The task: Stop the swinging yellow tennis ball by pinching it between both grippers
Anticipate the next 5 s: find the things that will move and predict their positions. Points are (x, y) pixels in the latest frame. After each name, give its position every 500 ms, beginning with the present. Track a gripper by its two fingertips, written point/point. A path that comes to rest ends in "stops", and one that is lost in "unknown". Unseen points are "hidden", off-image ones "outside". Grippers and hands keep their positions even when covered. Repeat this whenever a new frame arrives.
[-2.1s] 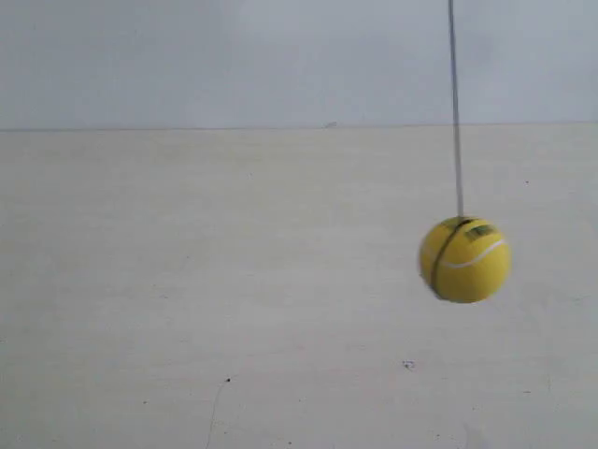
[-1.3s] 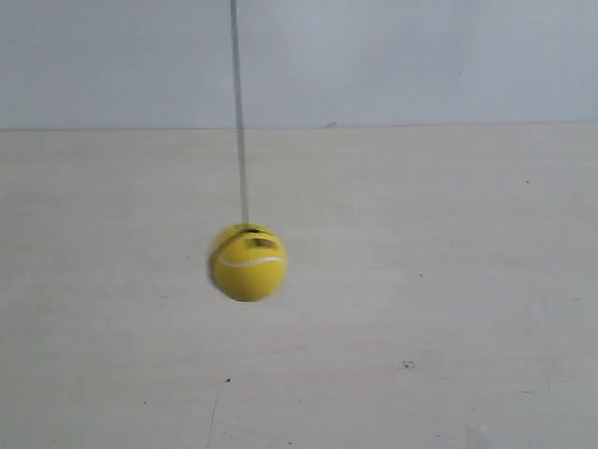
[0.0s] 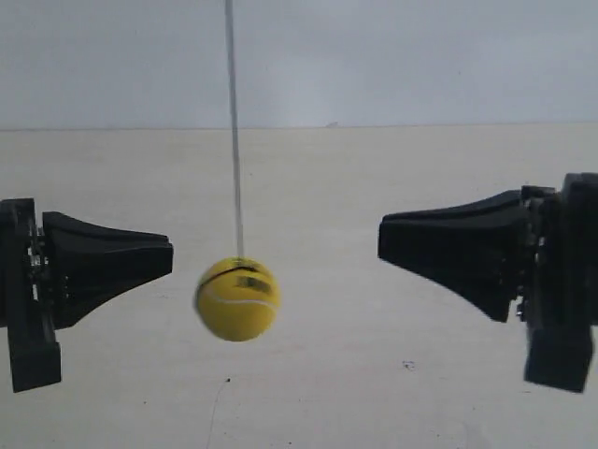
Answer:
yellow tennis ball: (237, 299) (418, 253) (282, 244) (288, 259) (294, 274) (294, 287) (287, 296) (284, 299) (283, 300) stops
robot's left gripper: (171, 249)/(173, 252) (206, 268)/(208, 271) (215, 257)/(217, 260) (218, 254)/(220, 257) (226, 260)/(228, 264) (248, 274)/(250, 278) stops
robot's right gripper: (372, 237)/(372, 237) (358, 255)/(358, 255) (359, 247)/(359, 247) (369, 245)/(369, 245) (368, 244)/(368, 244) (365, 250)/(365, 250) (334, 286)/(334, 286) (327, 288)/(327, 288) (311, 304)/(311, 304) stops

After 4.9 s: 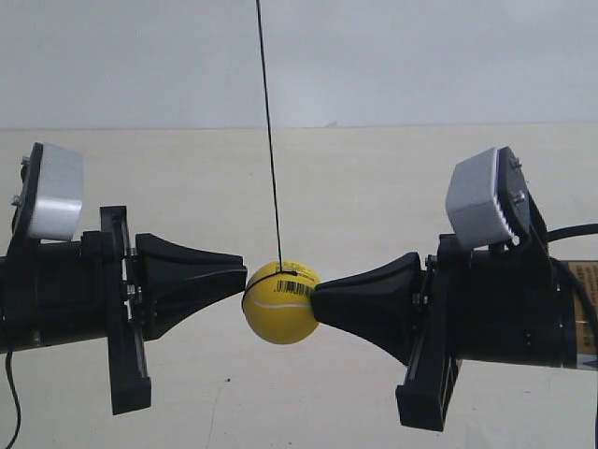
yellow tennis ball: (282, 303) (281, 308) (274, 327) (280, 316) (281, 315) (274, 326) (261, 323) (260, 324) (261, 325) (258, 323) (266, 343)
robot's left gripper: (247, 270)/(249, 274) (247, 271)/(249, 275) (248, 275)/(250, 279) (248, 277)/(250, 282) (249, 280)/(250, 284) (247, 277)/(249, 282) (200, 224)/(202, 228) (96, 157)/(101, 160) (154, 259)/(156, 263) (205, 319)/(207, 323) (226, 323)/(228, 328)
robot's right gripper: (312, 301)/(312, 301) (312, 301)/(312, 301) (312, 301)/(312, 301) (312, 308)/(312, 308) (312, 310)/(312, 310) (311, 307)/(311, 307) (342, 257)/(342, 257) (476, 124)/(476, 124) (418, 249)/(418, 249) (337, 334)/(337, 334) (316, 336)/(316, 336)

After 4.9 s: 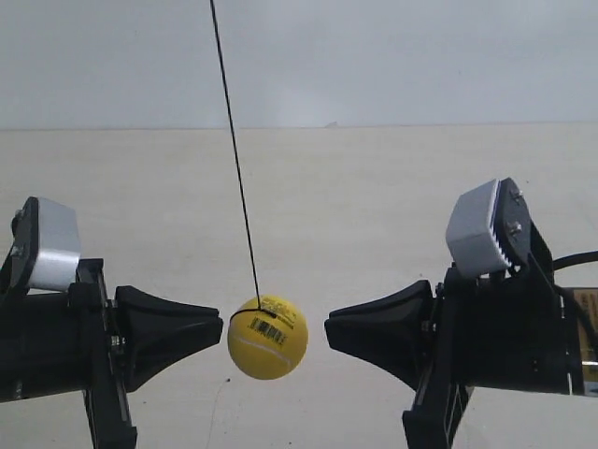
yellow tennis ball: (268, 337) (261, 361) (263, 362) (265, 349) (264, 361) (262, 371) (255, 371) (239, 359) (239, 371) (220, 371) (212, 374)
robot's left gripper: (222, 322)/(224, 327) (228, 320)/(230, 325) (228, 323)/(230, 328) (231, 327)/(232, 332) (231, 328)/(232, 332) (231, 328)/(232, 332) (225, 320)/(227, 325) (178, 257)/(181, 261) outside outside outside
robot's right gripper: (326, 330)/(326, 330) (302, 345)/(302, 345) (303, 344)/(303, 344) (303, 344)/(303, 344) (303, 344)/(303, 344) (303, 344)/(303, 344) (312, 336)/(312, 336) (393, 219)/(393, 219) outside outside outside

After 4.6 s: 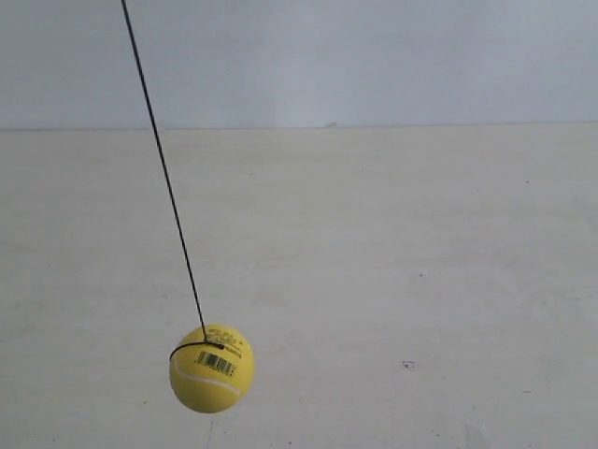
yellow tennis ball: (212, 369) (211, 376) (211, 384) (212, 412) (222, 388) (206, 402) (210, 387) (211, 381) (207, 402) (218, 399) (203, 392)

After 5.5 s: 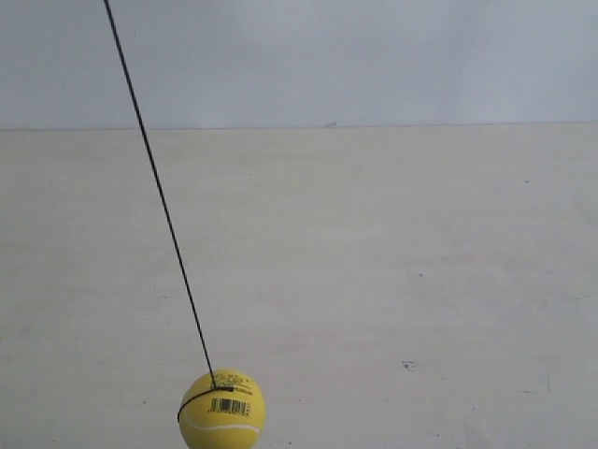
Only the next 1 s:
yellow tennis ball: (221, 415) (207, 388) (199, 400)

